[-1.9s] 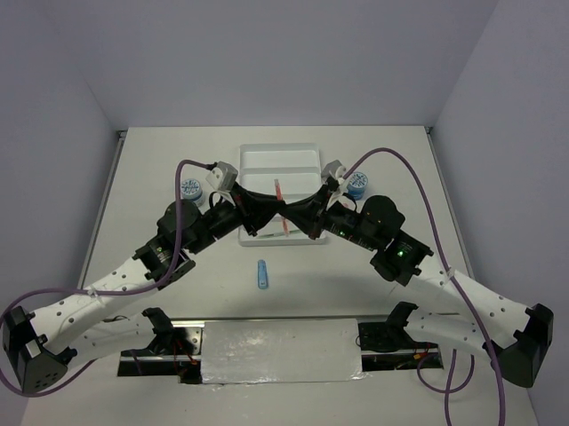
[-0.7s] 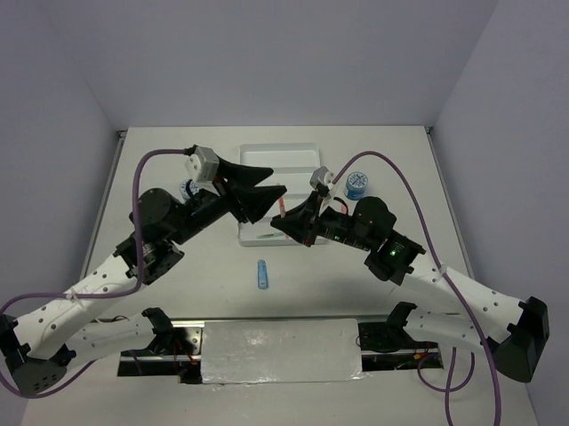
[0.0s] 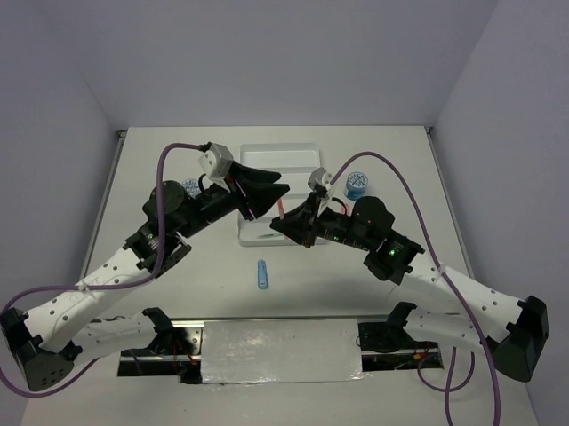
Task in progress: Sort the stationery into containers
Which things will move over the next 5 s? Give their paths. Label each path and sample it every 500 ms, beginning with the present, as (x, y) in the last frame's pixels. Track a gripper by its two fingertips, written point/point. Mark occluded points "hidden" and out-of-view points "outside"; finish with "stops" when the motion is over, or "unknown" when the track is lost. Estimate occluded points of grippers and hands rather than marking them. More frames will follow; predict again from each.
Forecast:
orange pen: (283, 211) (281, 210) (270, 191) (262, 193) (258, 200) (267, 208) (273, 217) (277, 228) stops
robot's left gripper: (280, 175)/(289, 186) (285, 184)/(286, 185) (271, 163)/(272, 164) (250, 164)/(254, 165) (159, 159)/(190, 150) (165, 195)/(199, 190) (161, 205)/(196, 201) (159, 209)/(194, 205) (150, 218)/(187, 213) (142, 228)/(177, 220) (152, 227)/(187, 222)
robot's right gripper: (271, 222)/(271, 221) (270, 221)/(271, 219) (260, 197)/(261, 195) (255, 202)/(256, 200) (261, 211)/(262, 209) (282, 215)/(283, 214) (285, 223)/(286, 220) (285, 225)/(289, 218) (251, 229)/(278, 214) (245, 271)/(269, 260) (260, 278)/(265, 276)

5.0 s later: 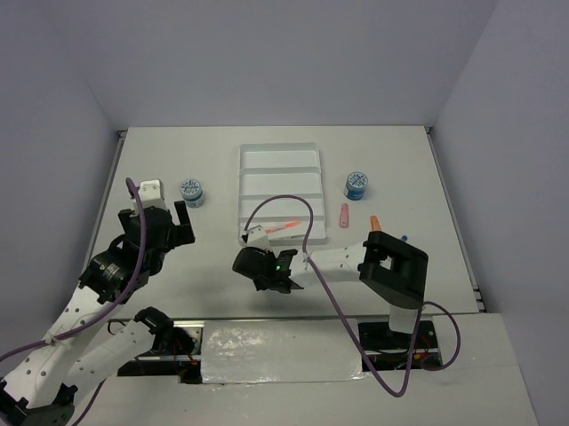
blue correction tape: hidden (260, 224) (260, 208) (265, 205) (268, 208) stops
pink correction tape: (344, 216) (344, 216) (344, 216) (344, 216) (344, 216) (344, 216) (344, 216) (315, 200) (284, 195) (275, 204) (275, 206)
robot's right gripper: (259, 278)/(266, 275) (257, 263)/(263, 259) (257, 205)/(262, 201) (261, 211)/(273, 199) (308, 189)/(330, 186) (345, 211)/(357, 212) (342, 215)/(348, 216) (316, 199)/(322, 198) (276, 204)/(280, 200) (271, 202)/(278, 194) (297, 198)/(311, 190)

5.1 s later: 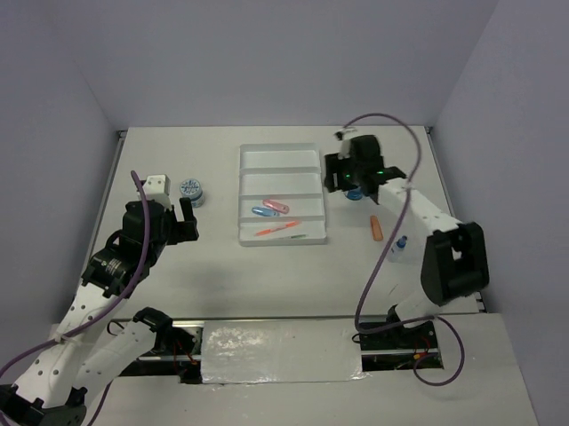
orange correction tape: (376, 228) (376, 228) (374, 227) (353, 217) (295, 206) (280, 204) stops
robot's right gripper: (323, 185)/(340, 181) (363, 214)/(382, 216) (368, 226)/(379, 227) (349, 213)/(356, 213) (273, 203)/(276, 197) (276, 205)/(278, 197) (281, 200)/(293, 181) (360, 192)/(392, 198) (387, 226)/(416, 241) (393, 234)/(416, 246) (391, 240)/(408, 248)

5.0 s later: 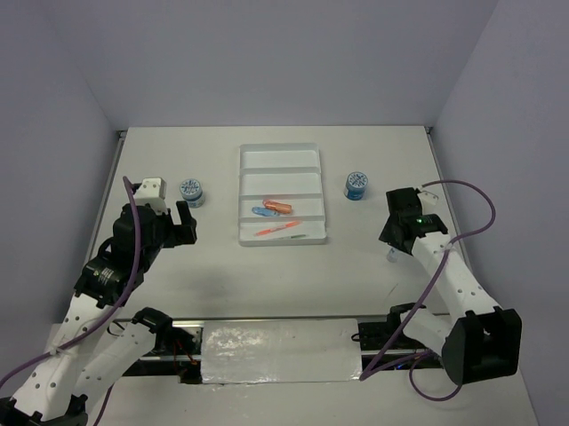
clear bottle with blue cap: (397, 249) (394, 247) (371, 215) (333, 156) hidden hidden hidden hidden (285, 154) stops
robot's right gripper: (391, 240)/(408, 248) (393, 241)/(402, 245) (389, 233)/(399, 236) (319, 141)/(330, 141) (296, 143)/(304, 139) (290, 145)/(297, 140) (282, 154)/(294, 147) (270, 154)/(293, 142) (285, 128)/(313, 124) (335, 184)/(362, 184) (341, 178)/(368, 179)

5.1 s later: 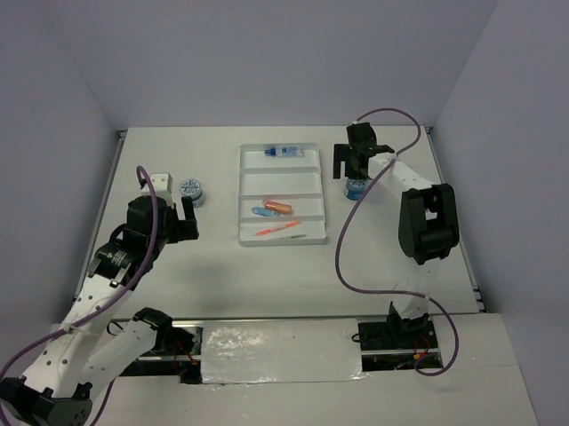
blue jar with patterned lid: (357, 185) (352, 189) (349, 191) (346, 191) (335, 185) (309, 170) (301, 176) (296, 179) stops
robot's left gripper: (161, 222)/(194, 220) (162, 222)/(195, 220) (162, 222)/(195, 220) (162, 222)/(195, 220) (162, 222)/(195, 220) (162, 222)/(195, 220) (163, 222)/(195, 220) (166, 222)/(198, 216) (184, 210)/(212, 200) (179, 189)/(203, 176) (181, 195)/(202, 184)
robot's right gripper: (341, 176)/(368, 177) (346, 177)/(373, 179) (347, 173)/(374, 175) (337, 178)/(363, 179) (335, 188)/(355, 189) (296, 162)/(316, 158) (291, 176)/(310, 172) (283, 177)/(308, 172) (290, 160)/(319, 156) (285, 192)/(311, 185) (283, 195)/(309, 187)

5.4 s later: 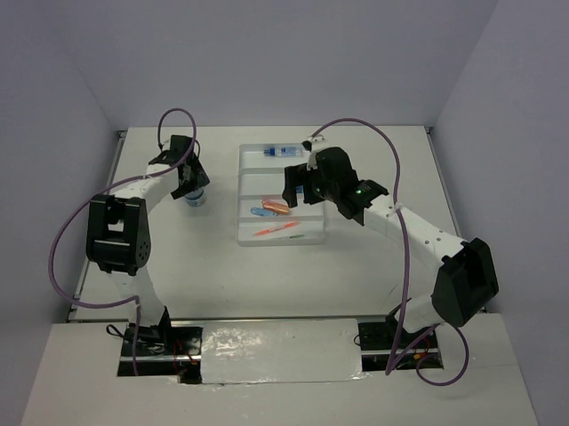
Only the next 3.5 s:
blue jar with patterned lid: (194, 193) (244, 171) (257, 167) (258, 170) (260, 178) stops
robot's left gripper: (183, 194)/(202, 184) (234, 166)/(255, 163) (246, 166)/(266, 165) (247, 170)/(267, 170) (241, 165)/(267, 164) (164, 185)/(194, 172) (127, 219)/(161, 208) (109, 237)/(143, 223)
robot's right gripper: (284, 195)/(310, 187) (297, 182)/(326, 178) (300, 182)/(329, 178) (300, 182)/(330, 178) (302, 182)/(331, 178) (356, 182)/(391, 184) (413, 211)/(448, 215) (405, 215)/(441, 219)

